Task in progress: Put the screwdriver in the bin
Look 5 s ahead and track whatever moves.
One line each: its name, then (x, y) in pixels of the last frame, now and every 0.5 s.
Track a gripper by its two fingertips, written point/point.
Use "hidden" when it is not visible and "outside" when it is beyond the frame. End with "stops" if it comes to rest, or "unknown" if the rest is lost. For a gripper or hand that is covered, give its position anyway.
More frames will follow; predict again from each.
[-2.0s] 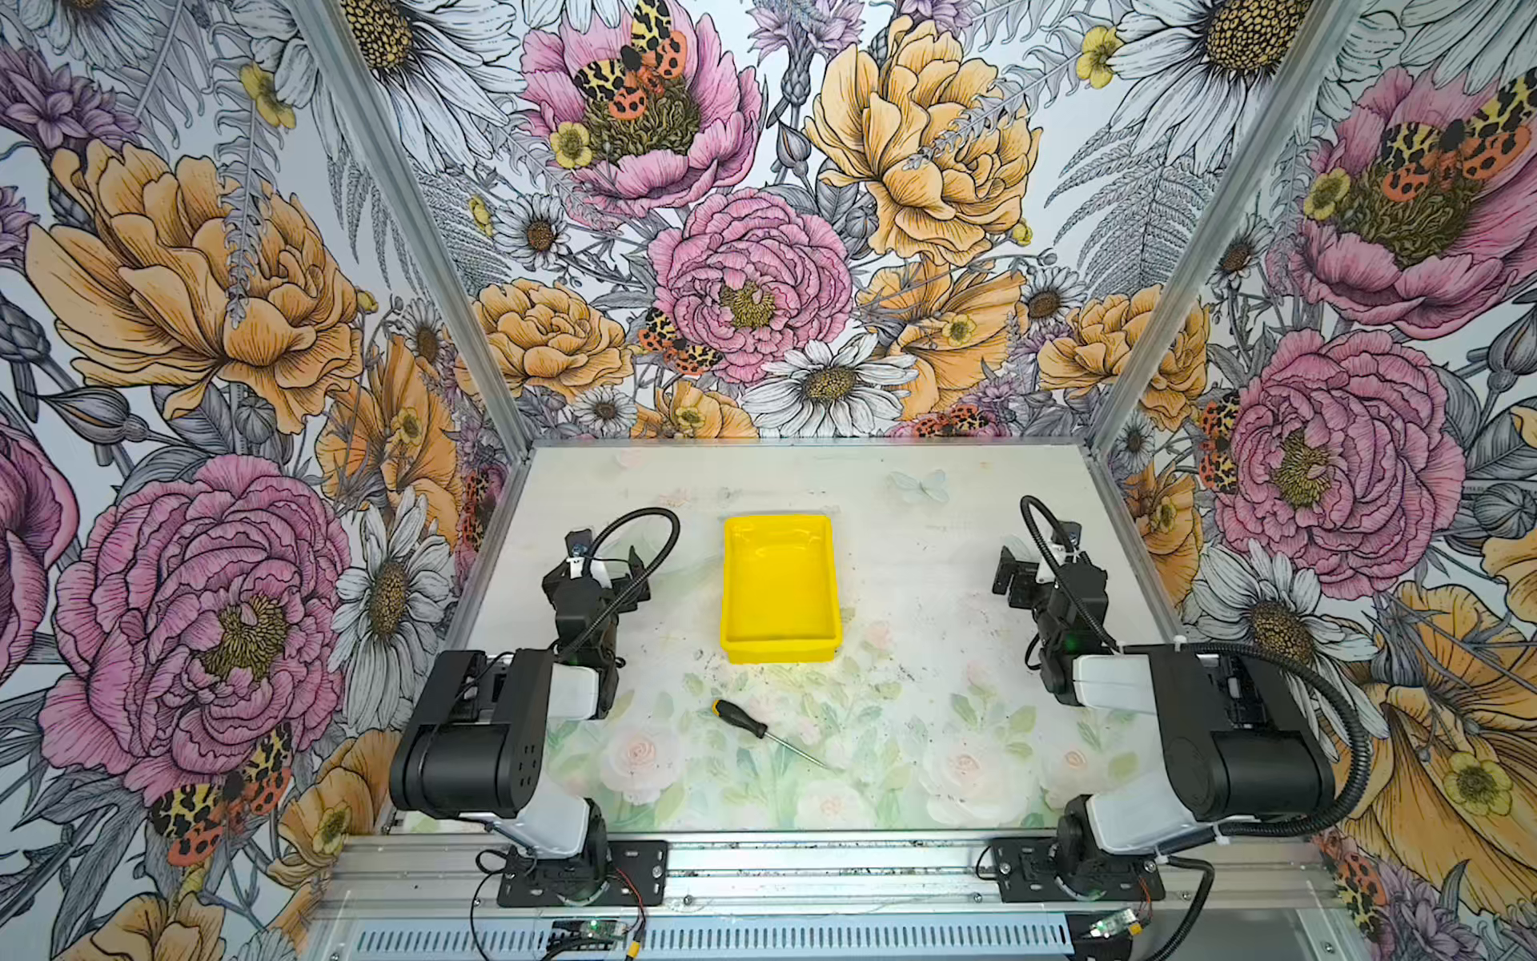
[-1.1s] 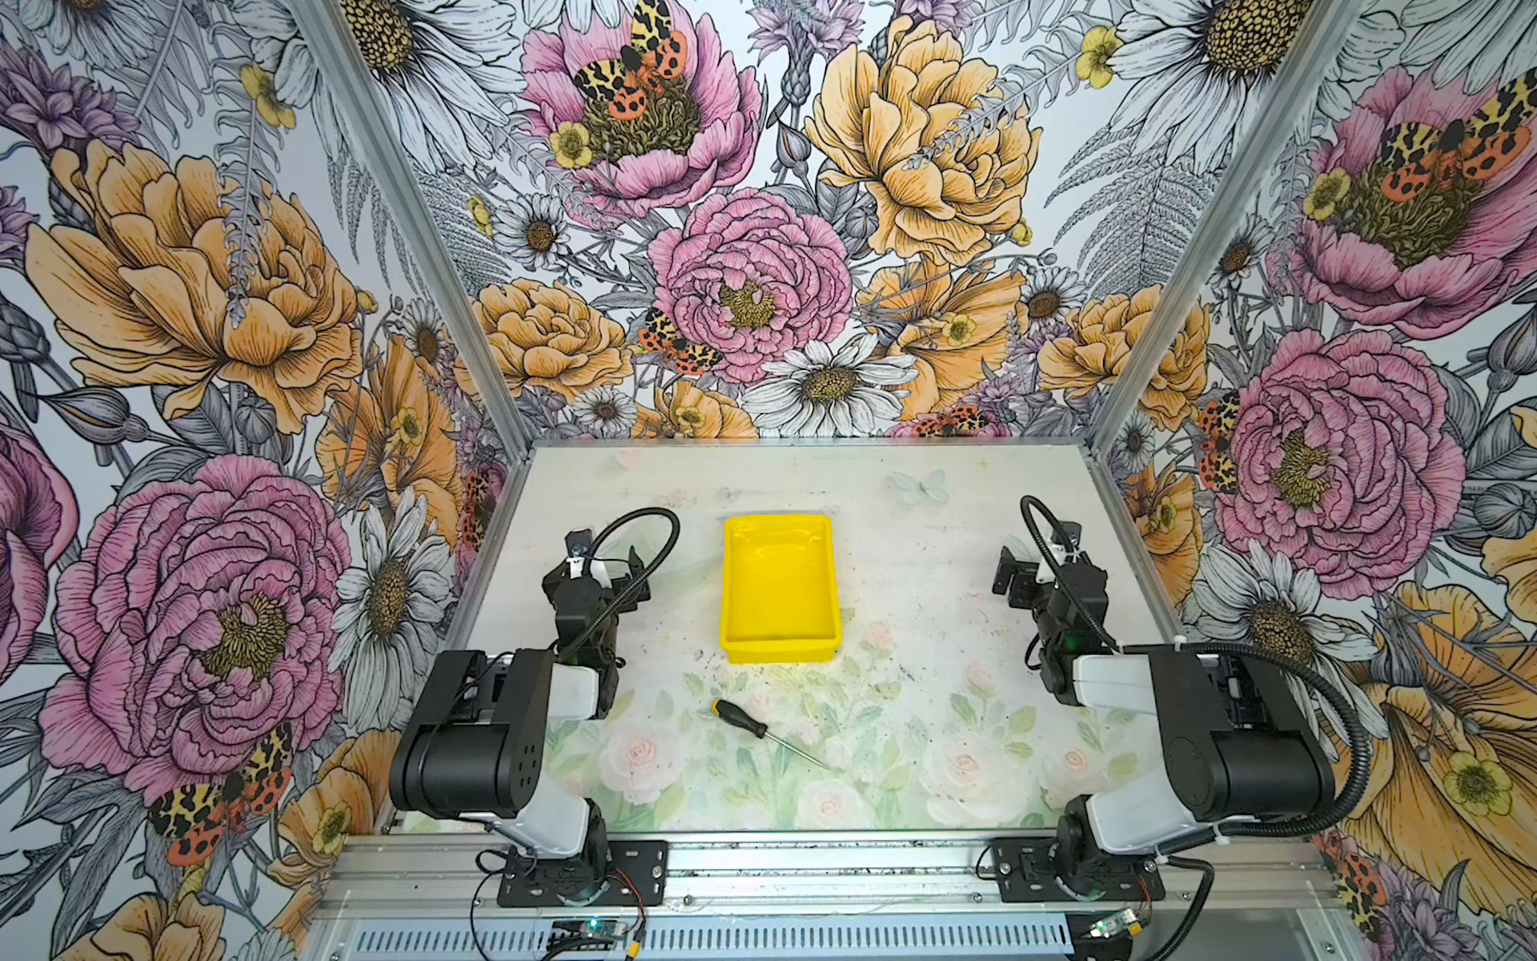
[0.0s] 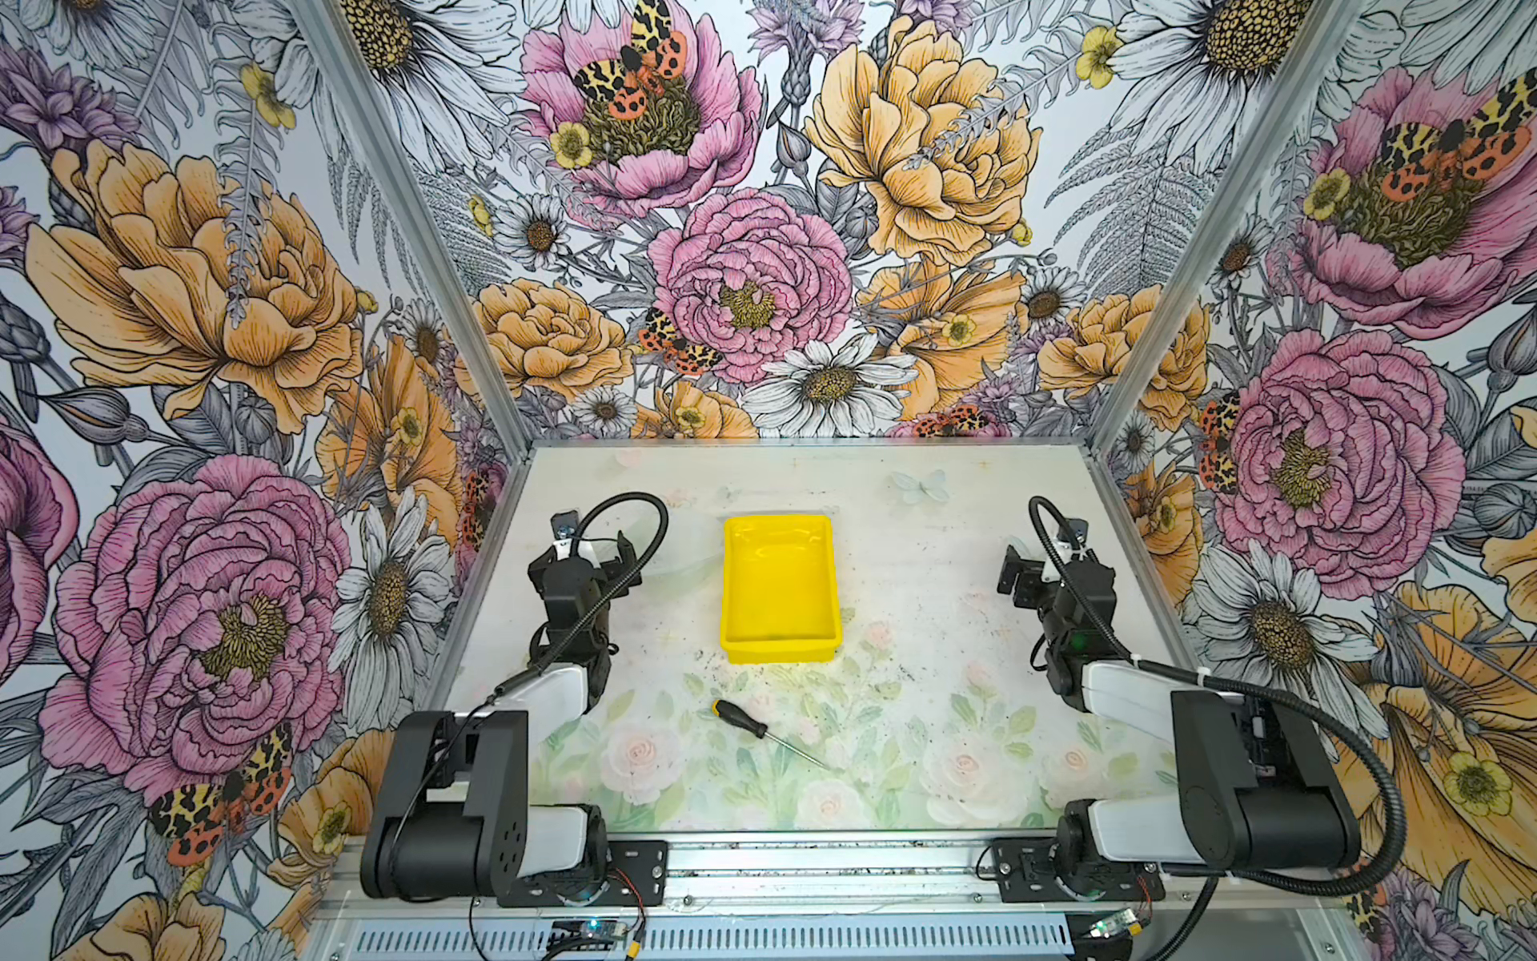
black-handled screwdriver: (766, 733) (766, 733) (766, 733) (766, 733) (766, 733) (766, 733) (766, 733) (768, 735) (755, 740) (714, 655) (747, 582)
robot's left gripper: (557, 548)/(620, 536) (560, 572)/(622, 546) (632, 635)/(690, 608) (664, 692)/(722, 659) (677, 718)/(733, 681) (703, 725)/(759, 693) (722, 724)/(773, 699) (737, 718)/(763, 705) (734, 717)/(748, 710) (691, 634)/(707, 626) (727, 544)/(742, 541)
robot's right gripper: (1009, 549)/(1072, 556) (963, 506)/(1032, 506) (930, 543)/(996, 532) (894, 563)/(953, 539) (871, 596)/(922, 558) (869, 617)/(916, 580) (890, 617)/(941, 591) (890, 616)/(941, 590) (894, 611)/(946, 586) (890, 611)/(941, 585) (898, 597)/(951, 572)

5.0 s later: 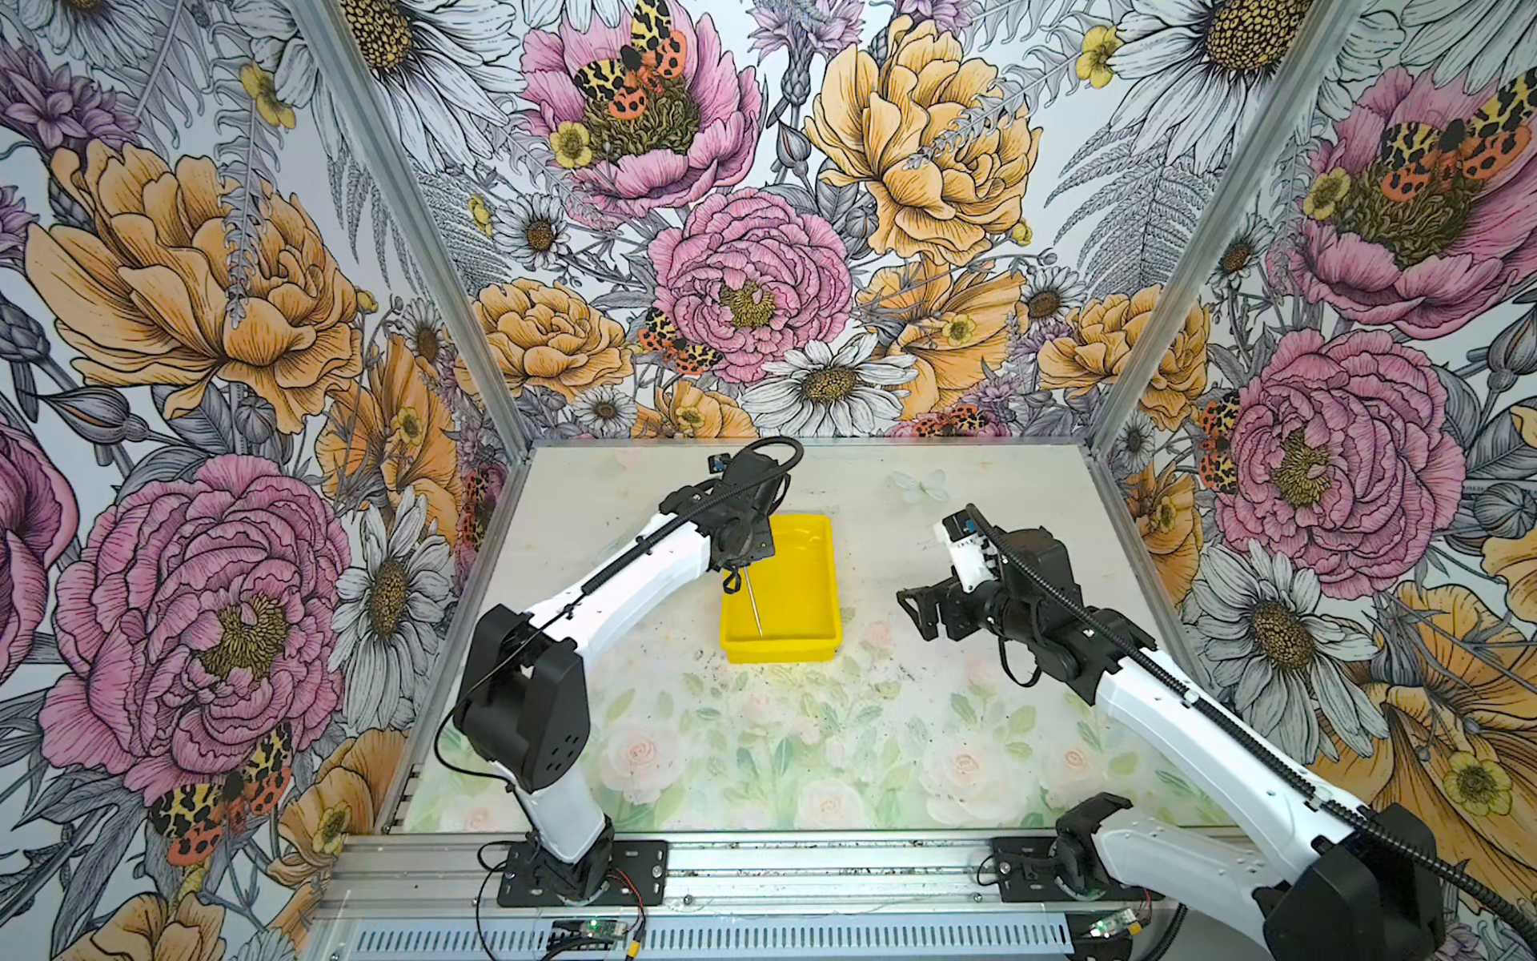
black-handled screwdriver: (749, 577) (773, 589) stops
robot's left gripper: (731, 544)/(746, 541) (757, 563)/(771, 561) (766, 578)/(779, 575) (766, 582)/(798, 575) (753, 553)/(814, 541) (663, 568)/(729, 555) (562, 595)/(628, 573) (545, 597)/(612, 583) (559, 590)/(621, 577) (562, 571)/(622, 559) (571, 559)/(630, 549)
robot's right gripper: (900, 596)/(952, 571) (901, 594)/(954, 571) (903, 594)/(956, 570) (907, 590)/(961, 566) (916, 583)/(973, 560) (946, 560)/(1013, 551) (983, 579)/(1054, 580) (991, 589)/(1058, 589) (1004, 583)/(1069, 589) (1013, 561)/(1078, 571) (1014, 551)/(1078, 561)

